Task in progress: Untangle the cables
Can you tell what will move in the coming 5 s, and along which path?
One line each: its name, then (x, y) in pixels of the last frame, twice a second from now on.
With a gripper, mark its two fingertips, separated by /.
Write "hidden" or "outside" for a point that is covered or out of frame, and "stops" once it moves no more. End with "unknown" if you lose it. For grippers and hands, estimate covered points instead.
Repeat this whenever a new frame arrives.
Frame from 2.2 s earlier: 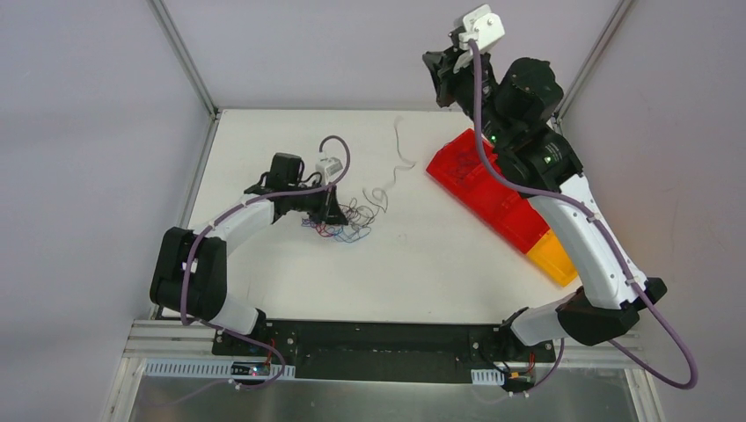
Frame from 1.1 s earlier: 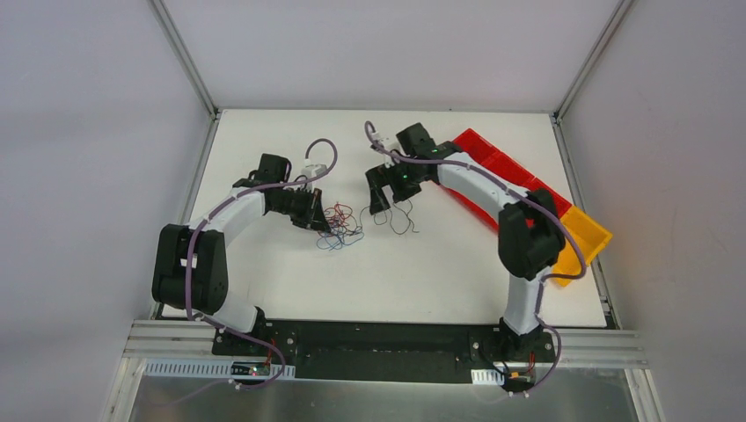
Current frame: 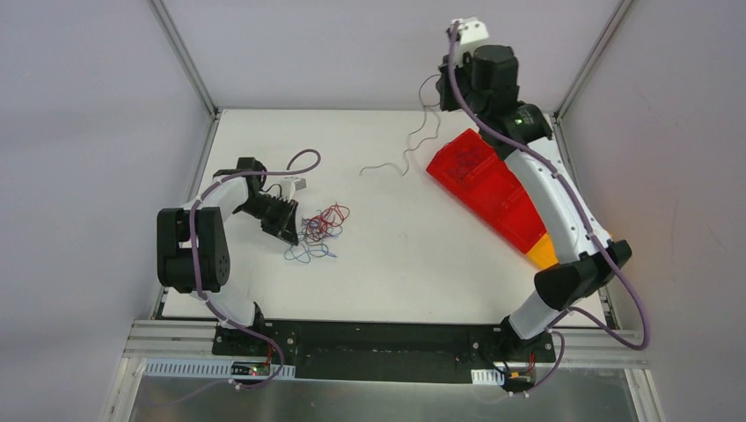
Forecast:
dark brown cable: (415, 131) (434, 119) (499, 126) (501, 128) (500, 122) (511, 128) (531, 135) (519, 118) (522, 128) (514, 158) (488, 184)
robot's right gripper: (435, 85)/(435, 85) (454, 69)/(454, 69) (498, 102)/(498, 102) (508, 111)/(508, 111) (503, 95)/(503, 95) (517, 108)/(517, 108) (538, 117)/(538, 117) (528, 94)/(528, 94) (527, 99)/(527, 99) (525, 129)/(525, 129) (499, 158)/(499, 158)

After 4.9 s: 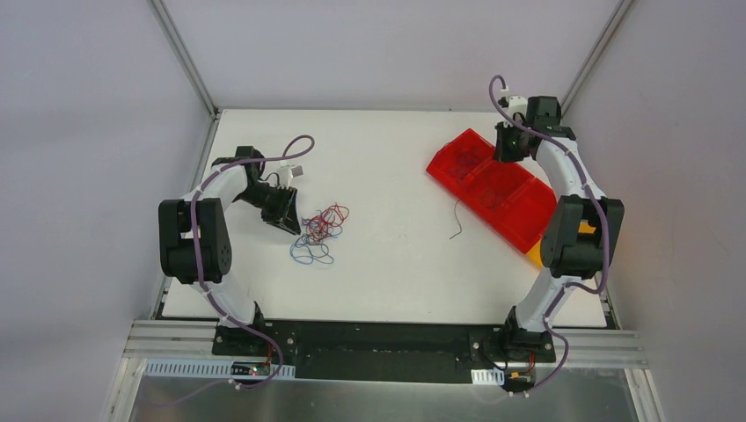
dark brown cable: (480, 190) (522, 159) (535, 149) (497, 185) stops
red cable: (326, 222) (326, 222) (326, 222) (326, 222) (340, 221) (355, 220) (351, 225) (352, 225) (356, 223) (380, 201) (445, 147)
blue cable: (322, 232) (322, 232) (322, 232) (322, 232) (334, 233) (347, 235) (344, 233) (345, 233) (348, 231) (370, 212) (448, 158)
blue cable: (311, 251) (311, 251) (311, 251) (311, 251) (320, 251) (328, 252) (325, 251) (325, 251) (326, 250) (326, 242) (292, 233)
dark brown cable: (316, 241) (316, 241) (316, 241) (316, 241) (327, 243) (338, 244) (335, 246) (335, 246) (335, 245) (336, 238) (302, 230)
robot's left gripper: (296, 231)/(300, 231) (296, 231)/(300, 231) (296, 231)/(300, 231) (296, 231)/(300, 231) (296, 231)/(300, 231) (336, 239)/(340, 240) (320, 230)/(331, 230) (317, 233)/(329, 229) (329, 244)/(346, 235) (328, 243)/(329, 242) (293, 230)/(294, 229)
robot's right gripper: (495, 157)/(495, 157) (537, 134)/(537, 134) (554, 123)/(554, 123) (507, 158)/(507, 158) (490, 172)/(505, 173) (450, 159)/(473, 157) (393, 201)/(411, 199) (363, 219)/(377, 212) (365, 226)/(365, 226) (396, 196)/(396, 196) (455, 145)/(455, 145)

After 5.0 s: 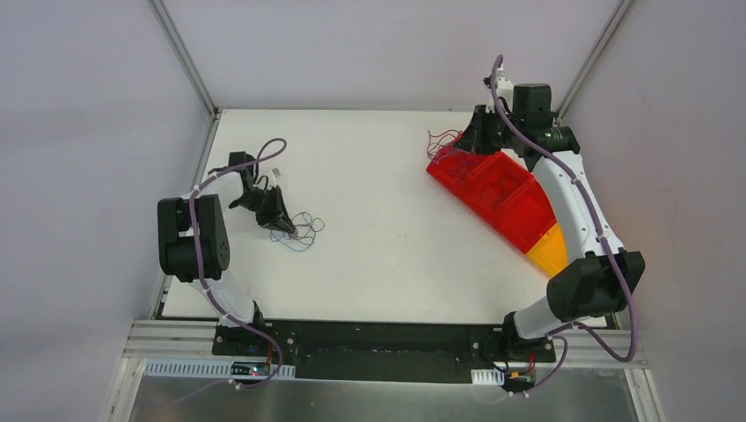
red cable: (445, 147) (404, 169) (388, 191) (389, 195) (389, 196) (401, 190) (446, 157) (491, 125) (519, 127) (526, 161) (532, 195)
blue cable: (449, 157) (395, 188) (376, 209) (379, 214) (379, 216) (380, 215) (379, 201) (379, 186) (368, 191) (347, 212) (326, 234)
robot's left gripper: (292, 229)/(294, 228) (328, 179)/(342, 203) (372, 194)/(375, 214) (363, 213)/(363, 230) (360, 208)/(362, 235) (371, 211)/(372, 229) (367, 223)/(367, 224) (313, 227)/(314, 228) (292, 230)/(293, 231) (287, 226)/(288, 226) (309, 224)/(309, 225)
robot's right gripper: (454, 145)/(454, 145) (414, 159)/(414, 159) (402, 185)/(402, 185) (403, 187)/(403, 187) (404, 187)/(404, 187) (403, 192)/(403, 192) (415, 181)/(415, 181) (507, 110)/(507, 110) (596, 98)/(596, 98) (643, 144)/(643, 144) (570, 210)/(570, 210)

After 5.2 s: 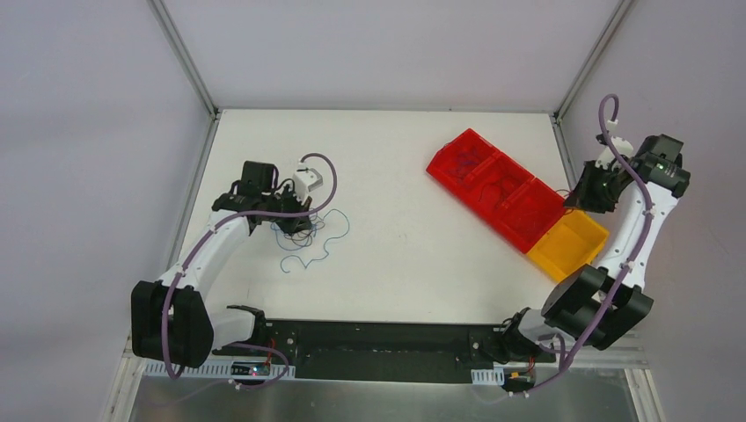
blue cable: (317, 242) (348, 233) (382, 222) (383, 222) (373, 217) (375, 185) (375, 155) (411, 126) (491, 153) (555, 220) (569, 249)
blue cable: (294, 232) (337, 237) (387, 242) (385, 246) (373, 242) (380, 225) (373, 210) (360, 221) (356, 226) stops
dark brown cable: (301, 231) (340, 234) (386, 237) (383, 243) (371, 239) (380, 220) (378, 208) (376, 224) (374, 231) stops
robot's left gripper: (311, 225)/(312, 225) (315, 223)/(316, 224) (360, 199)/(361, 199) (376, 190)/(376, 191) (370, 178)/(370, 178) (318, 170)/(338, 185) (368, 170)/(378, 182) (338, 213)/(338, 213) (330, 218)/(331, 219) (335, 215)/(336, 215) (339, 211)/(339, 212)
robot's right gripper: (565, 204)/(565, 204) (552, 195)/(569, 199) (469, 176)/(490, 174) (377, 199)/(389, 184) (356, 197)/(356, 196) (358, 157)/(358, 157) (352, 134)/(352, 134) (388, 96)/(388, 96) (489, 112)/(489, 112) (567, 187)/(567, 187) (595, 199)/(595, 199)

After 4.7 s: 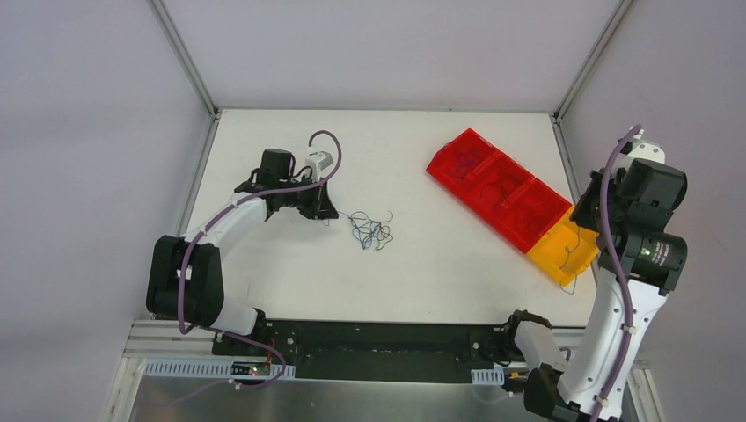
blue cable: (574, 252) (565, 248) (558, 248) (559, 245) (560, 244) (562, 247) (563, 247) (564, 247) hidden (564, 247) (564, 247)
blue cable: (356, 226) (356, 226) (356, 226) (356, 226) (355, 228) (354, 231) (354, 231) (376, 226) (421, 216) (395, 229) (388, 225)
dark brown cable: (374, 231) (374, 231) (374, 231) (374, 231) (374, 231) (374, 231) (373, 231) (396, 224) (441, 212) (416, 216) (405, 211)
robot's left gripper: (338, 214)/(338, 214) (339, 212)/(339, 212) (337, 208)/(338, 209) (338, 210)/(338, 210) (333, 211)/(340, 215) (336, 217)/(349, 218) (345, 223)/(354, 221) (336, 224)/(336, 224) (293, 215)/(294, 215) (353, 209)/(362, 211) (372, 221)/(376, 227)
robot's right gripper: (580, 204)/(580, 204) (607, 194)/(607, 194) (574, 230)/(574, 230) (574, 229)/(574, 229) (559, 209)/(587, 222) (438, 198)/(460, 198) (378, 225)/(393, 222) (391, 233)/(391, 233) (458, 208)/(458, 208) (431, 208)/(431, 208) (413, 197)/(413, 197)

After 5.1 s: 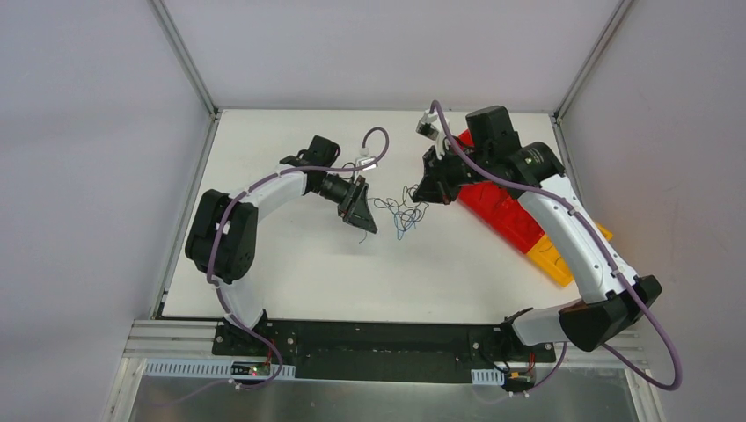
blue cable: (388, 222) (374, 211) (342, 202) (324, 200) (312, 199) (294, 203) (281, 208) (270, 212) (296, 215) stops
dark brown cable: (403, 207) (417, 202) (443, 190) (473, 170) (504, 147) (543, 133) (596, 123) (642, 116) (621, 100) (557, 104) (530, 146)
robot's left gripper: (375, 221)/(378, 228) (359, 205)/(360, 205) (306, 199)/(307, 199) (275, 212)/(275, 212) (261, 215)/(262, 215) (252, 214)/(252, 214) (248, 214)/(249, 214) (253, 212)/(254, 212) (287, 214)/(288, 214) stops
robot's right gripper: (413, 198)/(413, 198) (429, 194)/(429, 194) (487, 174)/(487, 174) (533, 142)/(533, 142) (601, 110)/(601, 110) (644, 99)/(644, 99) (717, 78)/(717, 78) (700, 81)/(700, 81) (680, 34)/(680, 34) (596, 50)/(596, 50) (546, 126)/(546, 126)

